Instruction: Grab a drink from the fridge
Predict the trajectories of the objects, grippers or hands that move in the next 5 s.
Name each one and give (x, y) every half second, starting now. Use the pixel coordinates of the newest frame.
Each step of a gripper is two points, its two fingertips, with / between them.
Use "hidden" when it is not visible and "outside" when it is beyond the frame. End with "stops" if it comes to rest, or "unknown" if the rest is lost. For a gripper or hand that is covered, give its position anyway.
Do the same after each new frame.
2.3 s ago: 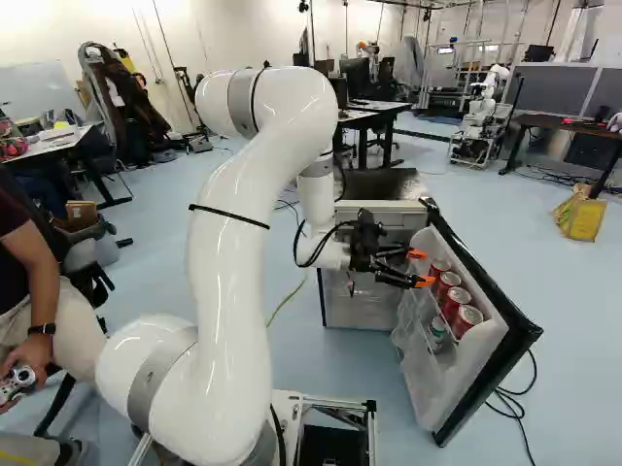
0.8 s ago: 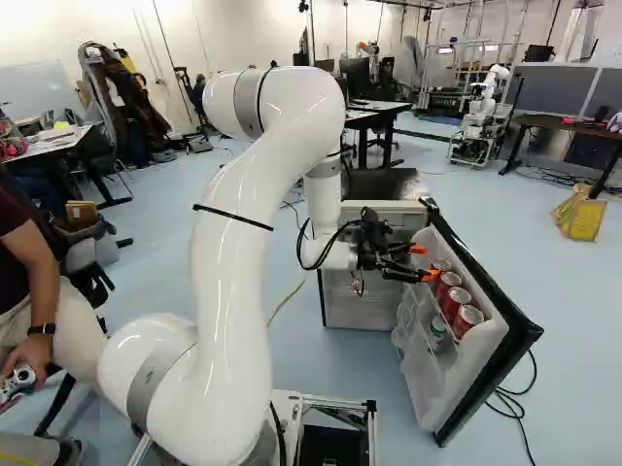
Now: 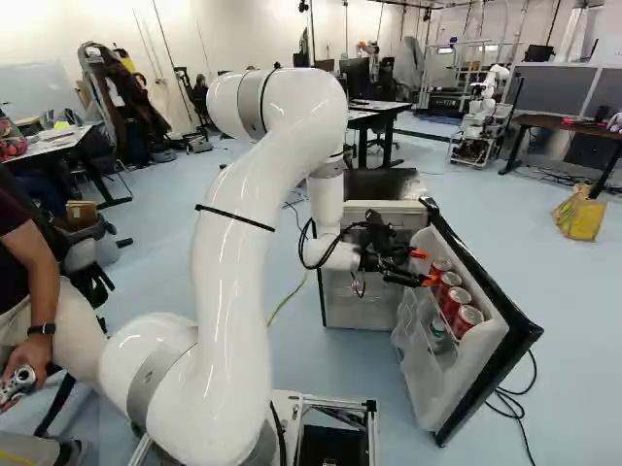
red soda can: (437, 275) (437, 275) (438, 274) (438, 273) (438, 272) (437, 272) (436, 272) (436, 269) (435, 266) (433, 262) (428, 259)
black gripper with orange fingertips: (428, 255)/(436, 280) (428, 255)/(435, 281) (427, 253)/(437, 278) (427, 251)/(437, 275) (428, 251)/(438, 276) (430, 251)/(439, 278) (432, 251)/(439, 279) (434, 253)/(441, 273) (434, 253)/(443, 268) (431, 249)/(442, 265) (425, 246)/(436, 262)

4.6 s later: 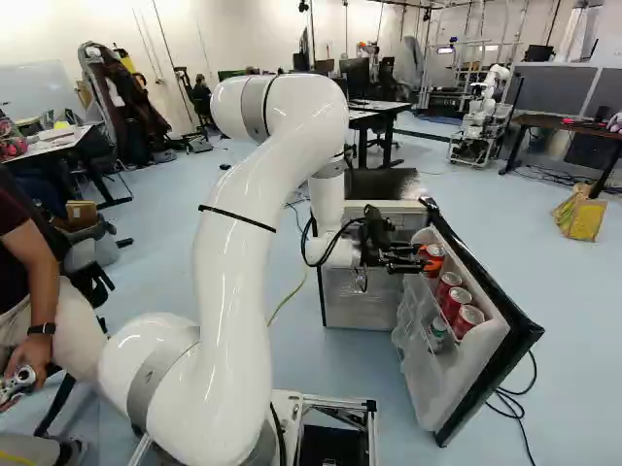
red soda can: (432, 261) (427, 258) (420, 256) (411, 254) (400, 247) (386, 239) (370, 230) (356, 223) (348, 215) (350, 202) (353, 188)
black gripper with orange fingertips: (430, 249)/(441, 264) (423, 245)/(435, 261) (416, 244)/(428, 259) (405, 242)/(419, 257) (394, 235)/(409, 250) (377, 230)/(394, 242) (361, 223)/(378, 233) (346, 214)/(364, 220) (337, 204)/(357, 208) (339, 192)/(360, 195) (342, 179)/(363, 182)

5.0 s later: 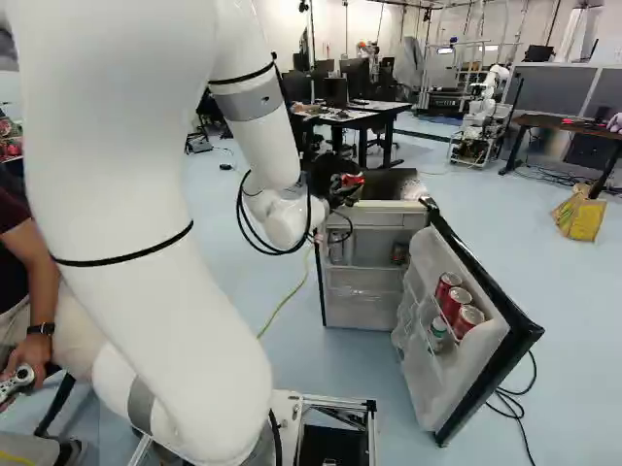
black gripper with orange fingertips: (342, 179)/(363, 182) (345, 176)/(366, 179) (348, 175)/(368, 178) (348, 174)/(373, 179) (342, 175)/(378, 184) (341, 179)/(381, 190) (341, 182)/(386, 195) (345, 185)/(394, 201) (360, 189)/(410, 208) (379, 188)/(428, 208) (400, 184)/(449, 205)

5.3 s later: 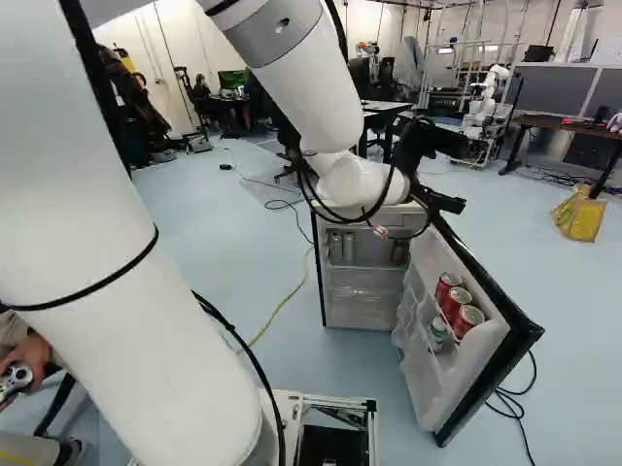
black gripper with orange fingertips: (413, 184)/(463, 205) (433, 191)/(485, 217) (453, 197)/(508, 229) (472, 209)/(528, 246) (484, 221)/(540, 263) (490, 228)/(544, 273) (487, 231)/(536, 276) (485, 237)/(531, 279) (484, 241)/(529, 284) (482, 246)/(528, 289) (479, 250)/(521, 294)

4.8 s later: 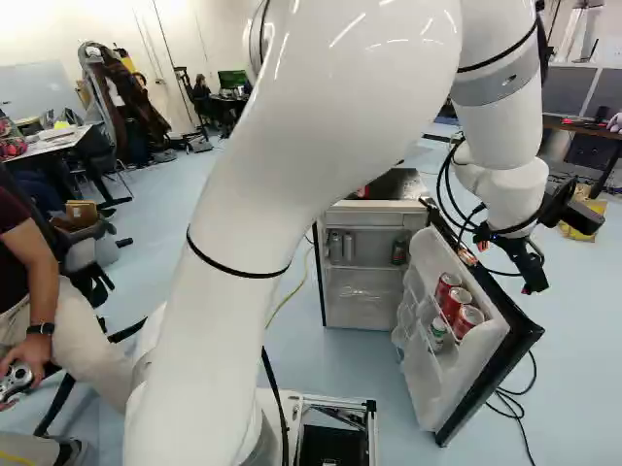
black mini fridge door with white shelves: (460, 325) (457, 325) (441, 325) (415, 321) (398, 314) (386, 306) (380, 299) (377, 295) (374, 289) (373, 285) (372, 280)
black gripper with orange fingertips: (481, 249)/(525, 292) (474, 252)/(516, 297) (465, 256)/(507, 303) (453, 258)/(495, 307) (438, 259)/(478, 308) (422, 259)/(461, 307) (405, 258)/(442, 302) (387, 256)/(424, 295) (370, 251)/(406, 286) (355, 246)/(392, 276) (340, 240)/(378, 266)

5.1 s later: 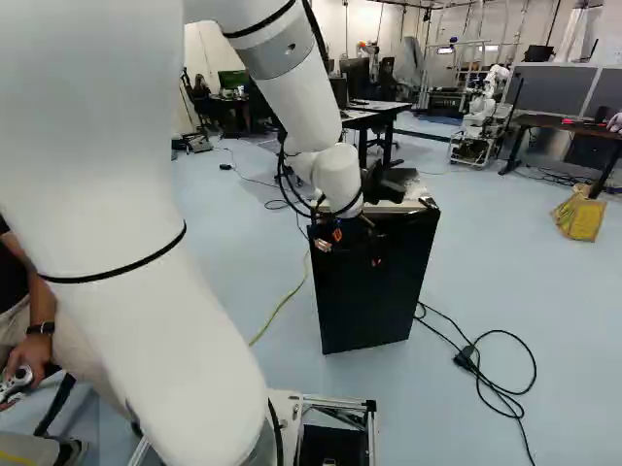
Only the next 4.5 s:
black gripper with orange fingertips: (337, 239)/(375, 264) (329, 235)/(367, 257) (322, 230)/(360, 250) (314, 226)/(352, 244) (316, 223)/(353, 240) (317, 220)/(356, 236) (317, 221)/(356, 237) (315, 223)/(356, 240) (317, 211)/(360, 229) (324, 194)/(367, 211)

